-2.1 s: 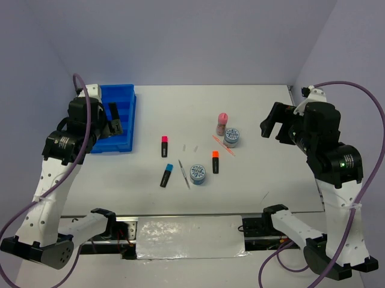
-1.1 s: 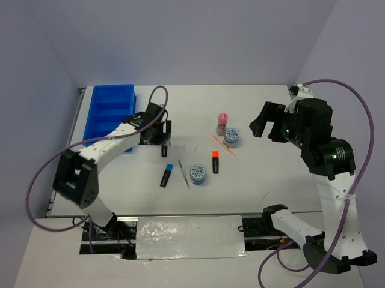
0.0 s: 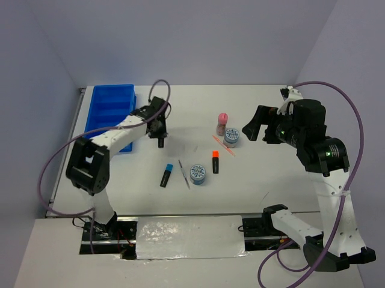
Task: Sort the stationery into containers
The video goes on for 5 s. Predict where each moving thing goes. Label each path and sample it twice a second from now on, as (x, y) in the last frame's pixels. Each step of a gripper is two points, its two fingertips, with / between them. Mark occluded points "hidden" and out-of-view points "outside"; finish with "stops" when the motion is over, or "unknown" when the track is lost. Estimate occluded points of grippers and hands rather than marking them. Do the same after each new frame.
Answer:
pink-capped highlighter: (161, 137) (111, 121) (110, 125) (109, 128) hidden hidden hidden hidden hidden hidden hidden
blue-capped highlighter: (167, 175) (167, 175) (167, 175) (167, 175) (167, 175) (167, 175) (167, 175) (166, 175) (161, 174) (137, 145) (111, 125)
robot's left gripper: (158, 136)/(163, 136) (110, 123)/(112, 119) (103, 125)/(104, 120) (105, 131)/(106, 124) (103, 135)/(107, 117) (150, 142)/(169, 140) (152, 159)/(171, 161) (155, 170)/(171, 173) (159, 173)/(165, 173) (129, 125)/(134, 121) (109, 125)/(109, 119)
robot's right gripper: (244, 129)/(266, 130) (238, 130)/(258, 131) (235, 132)/(254, 131) (232, 131)/(251, 131) (231, 131)/(250, 131) (236, 126)/(256, 127) (232, 131)/(252, 133) (231, 132)/(251, 134) stops

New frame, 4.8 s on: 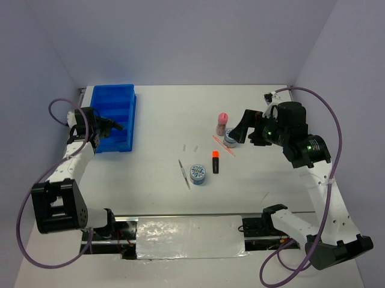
blue-capped highlighter: (112, 124) (110, 127) (111, 133) (114, 139) stops
orange-capped highlighter: (215, 162) (215, 162) (215, 162) (215, 162) (215, 162) (218, 162) (211, 144) (200, 129) (186, 127) (172, 125) (131, 129)
robot's left gripper: (111, 125)/(113, 120) (106, 129)/(106, 123) (105, 139)/(105, 123) (101, 103)/(113, 86) (115, 126)/(135, 118) (116, 130)/(136, 123) (126, 126)/(143, 119) (168, 118)/(179, 110) (182, 121)/(191, 115) (184, 118)/(185, 117) (96, 130)/(96, 128)
robot's right gripper: (230, 134)/(249, 136) (230, 135)/(248, 136) (228, 134)/(246, 136) (221, 145)/(237, 146) (213, 159)/(226, 158) (214, 164)/(223, 163) (215, 162)/(221, 161) (197, 130)/(203, 130) (186, 130)/(192, 130) (178, 128)/(198, 126) (210, 122)/(229, 124)

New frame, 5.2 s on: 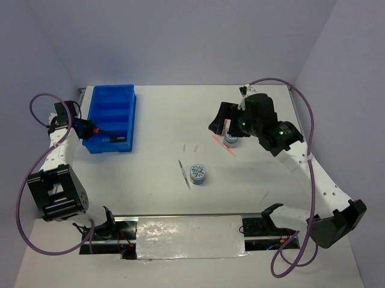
orange-capped highlighter: (105, 132) (109, 140) stops
round blue patterned jar: (197, 174) (197, 174) (197, 174) (197, 174) (197, 174) (197, 174) (197, 170) (195, 158) (169, 136) (136, 119) (119, 111)
robot's left gripper: (94, 130)/(94, 128) (94, 138)/(96, 127) (92, 122)/(101, 104) (114, 120)/(131, 108) (116, 134)/(135, 125) (117, 135)/(136, 128) (120, 135)/(139, 129) (119, 135)/(138, 129) (81, 131)/(100, 114) (78, 115)/(97, 98) (81, 123)/(101, 109)
robot's right gripper: (210, 127)/(230, 129) (210, 128)/(230, 129) (199, 136)/(220, 135) (190, 155)/(211, 151) (188, 167)/(208, 161) (190, 177)/(207, 171) (191, 175)/(205, 170) (194, 168)/(209, 163) (144, 125)/(160, 121) (125, 122)/(138, 119) (113, 110)/(124, 107)

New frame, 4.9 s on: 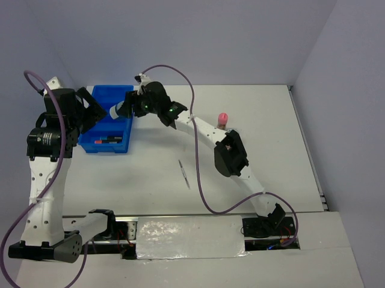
round blue patterned jar: (119, 110) (119, 114) (120, 118) (121, 120) (120, 121) (120, 121) hidden hidden hidden hidden hidden
robot's left gripper: (81, 123)/(101, 109) (82, 124)/(103, 110) (85, 123)/(105, 109) (86, 122)/(107, 109) (87, 122)/(108, 109) (87, 113)/(109, 101) (156, 111)/(177, 109) (182, 118)/(201, 118) (173, 123)/(193, 124) (172, 133)/(191, 135) (165, 134)/(184, 137)
robot's right gripper: (118, 113)/(129, 110) (116, 120)/(128, 117) (118, 122)/(129, 118) (119, 123)/(131, 119) (116, 124)/(132, 118) (124, 114)/(142, 108) (239, 109)/(259, 117) (241, 146)/(259, 152) (231, 146)/(249, 145) (225, 138)/(243, 135) (225, 135)/(241, 132)

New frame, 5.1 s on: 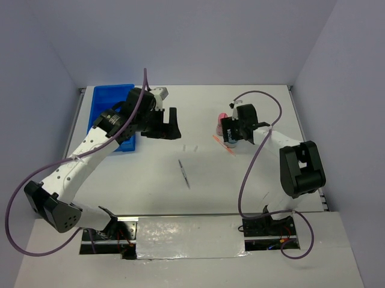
round blue patterned jar: (232, 137) (232, 137) (235, 138) (217, 137) (198, 137) (194, 145) (192, 151) (192, 156) (189, 155) (187, 154) (186, 153)
robot's left gripper: (161, 133)/(181, 135) (160, 136)/(179, 138) (158, 135)/(177, 137) (159, 130)/(177, 132) (171, 128)/(184, 118) (166, 130)/(177, 138) (185, 132)/(182, 146) (191, 141)/(189, 155) (192, 142)/(191, 155) stops
robot's right gripper: (224, 137)/(241, 134) (225, 142)/(241, 138) (229, 142)/(242, 139) (230, 129)/(244, 126) (198, 145)/(203, 133) (195, 150)/(196, 139) (200, 165)/(200, 153) (198, 165)/(197, 152) (194, 162)/(195, 150) (191, 161)/(192, 149) (191, 160)/(192, 149)

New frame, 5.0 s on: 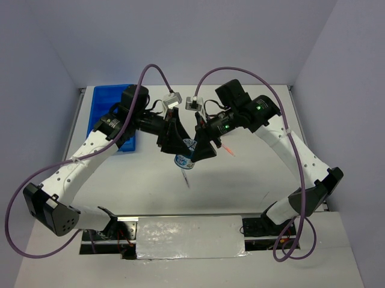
round blue patterned jar: (186, 154) (180, 140) (141, 129) (107, 121) (105, 125) (104, 125) (105, 126) (105, 126) (105, 125) stops
robot's left gripper: (193, 143)/(192, 153) (182, 125)/(187, 134) (111, 101)/(126, 95) (92, 107)/(105, 98) (88, 113)/(100, 104) (89, 117)/(101, 109) (91, 118)/(104, 110) (92, 119)/(104, 112) (91, 123)/(106, 113) (83, 101)/(100, 88) (93, 130)/(112, 118)
robot's right gripper: (191, 160)/(192, 149) (199, 149)/(203, 136) (207, 146)/(219, 135) (205, 161)/(214, 148) (202, 164)/(211, 152) (202, 165)/(210, 153) (201, 165)/(210, 153) (201, 166)/(209, 154) (199, 165)/(207, 154) (190, 164)/(206, 157) (182, 176)/(199, 169)

